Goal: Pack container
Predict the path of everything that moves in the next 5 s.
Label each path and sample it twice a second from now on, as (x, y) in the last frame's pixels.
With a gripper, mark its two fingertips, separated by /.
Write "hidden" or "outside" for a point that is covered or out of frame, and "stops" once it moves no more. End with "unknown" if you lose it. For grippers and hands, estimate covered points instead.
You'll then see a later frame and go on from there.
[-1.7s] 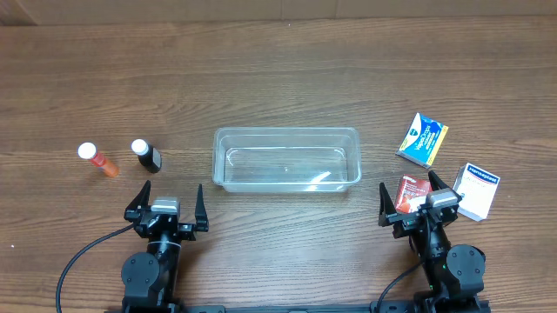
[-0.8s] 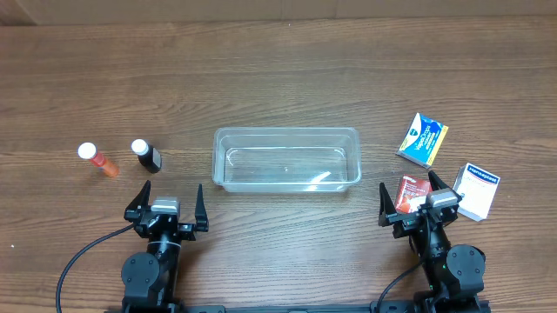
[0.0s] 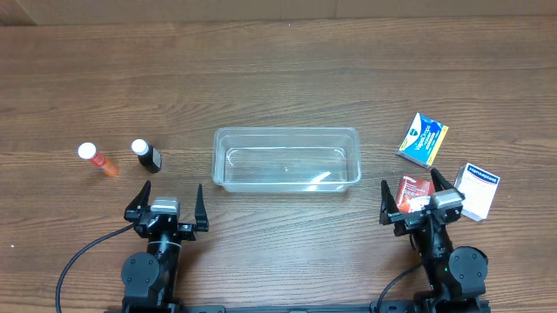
dark bottle with white cap: (147, 156) (147, 156) (147, 156) (147, 156) (147, 156) (147, 156) (159, 140) (207, 137) (233, 146) (231, 152) (231, 150)
robot's left gripper: (152, 183)/(201, 187) (137, 188)/(188, 186) (138, 183)/(191, 176) (92, 150)/(148, 131) (121, 160)/(165, 144) (135, 155)/(154, 148) (143, 158)/(152, 155) (218, 123)/(228, 123) (229, 150)/(238, 148) (222, 149)/(245, 144) (73, 133)/(124, 101)
robot's right gripper: (383, 182)/(432, 172) (391, 157)/(437, 157) (384, 122)/(431, 126) (435, 132)/(477, 155) (430, 135)/(470, 159) stops

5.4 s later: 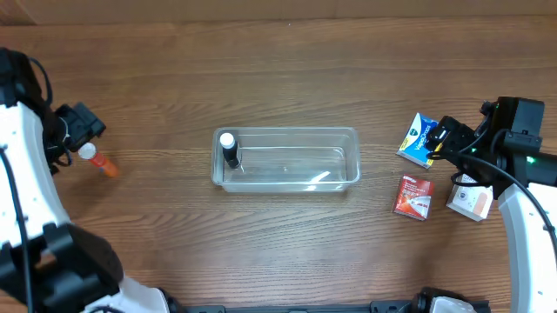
orange tube with white cap: (98, 160) (98, 160) (97, 161) (195, 126) (212, 151) (225, 171) stops
robot's left gripper: (50, 169)/(93, 135) (84, 170)/(107, 153) (91, 163)/(98, 157) (186, 136)/(197, 134) (229, 168)/(238, 167) (222, 176)/(233, 175) (215, 177)/(240, 173) (182, 123)/(233, 114) (120, 123)/(169, 101) stops
robot's right gripper: (430, 135)/(471, 158) (430, 135)/(471, 158) (430, 135)/(471, 158) (430, 135)/(471, 158) (430, 135)/(471, 158) (430, 135)/(471, 158) (430, 135)/(471, 158) (454, 116)/(502, 141) (426, 113)/(468, 132) (412, 125)/(453, 140) (408, 135)/(448, 149)

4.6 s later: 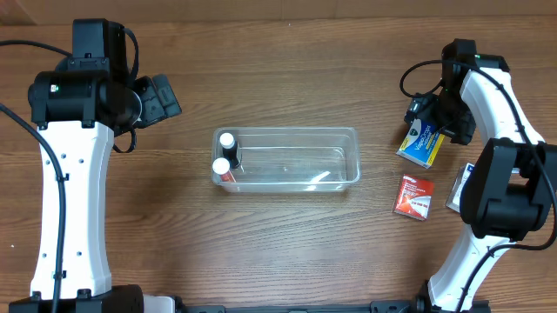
blue and yellow VapoDrops box: (423, 140) (420, 128) (417, 117) (405, 114) (357, 145) (331, 159) stops
small red box: (413, 197) (413, 197) (413, 197) (413, 197) (413, 197) (413, 197) (413, 197) (413, 197) (413, 197) (413, 191) (412, 159)
robot's right gripper: (413, 125)/(454, 140) (406, 138)/(445, 152) (409, 140)/(438, 152) (369, 118)/(406, 120) (319, 159)/(352, 153) (313, 159)/(344, 154) (309, 158)/(348, 151) (431, 121)/(483, 143) (399, 180)/(441, 198) (392, 192)/(432, 207) (396, 195)/(423, 206)

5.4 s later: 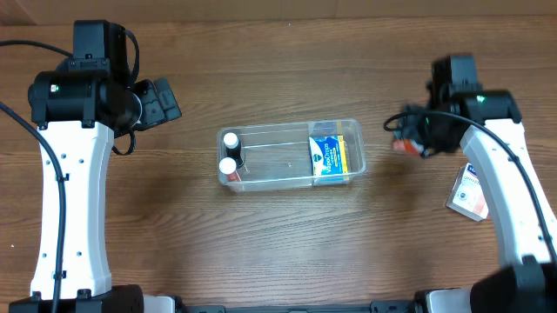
small red box: (411, 136) (306, 134) (304, 146) (328, 153) (330, 155) stops
white Hansaplast box: (473, 192) (473, 192) (473, 192) (473, 192) (473, 192) (473, 192) (473, 192) (476, 183) (482, 155) (379, 123) (309, 136)
robot's right gripper: (394, 125)/(427, 132) (291, 144)/(321, 139) (287, 148)/(316, 143) (316, 163)/(346, 157) (316, 154)/(350, 148) (470, 104)/(522, 131) (470, 170)/(515, 196) (454, 187)/(495, 211) (466, 164)/(496, 183) (364, 117)/(397, 116) (285, 151)/(313, 148)

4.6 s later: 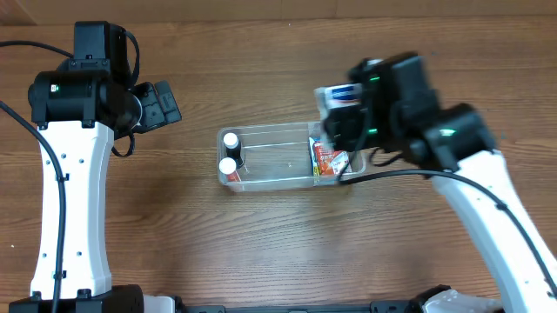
white Hansaplast box: (341, 114) (297, 144) (287, 153) stops
robot's left gripper: (119, 130)/(171, 111) (119, 130)/(171, 112) (119, 130)/(171, 112) (119, 132)/(171, 114) (137, 111)/(188, 105) (139, 141)/(193, 137) (129, 200)/(186, 196) stops
robot's right gripper: (323, 129)/(354, 123) (279, 158)/(306, 155) (270, 161)/(309, 156) (295, 119)/(338, 119) (420, 69)/(468, 87) (426, 118)/(480, 135) (409, 167)/(462, 181) (406, 162)/(458, 175) (399, 177)/(451, 172) (386, 184)/(436, 173) (381, 188)/(429, 178)

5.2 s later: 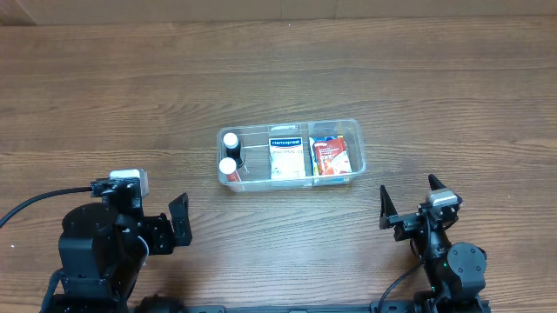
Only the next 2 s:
robot's left gripper: (130, 201)/(186, 197) (130, 214)/(186, 209) (145, 187)/(196, 189) (152, 183)/(201, 187) (152, 183)/(201, 187)

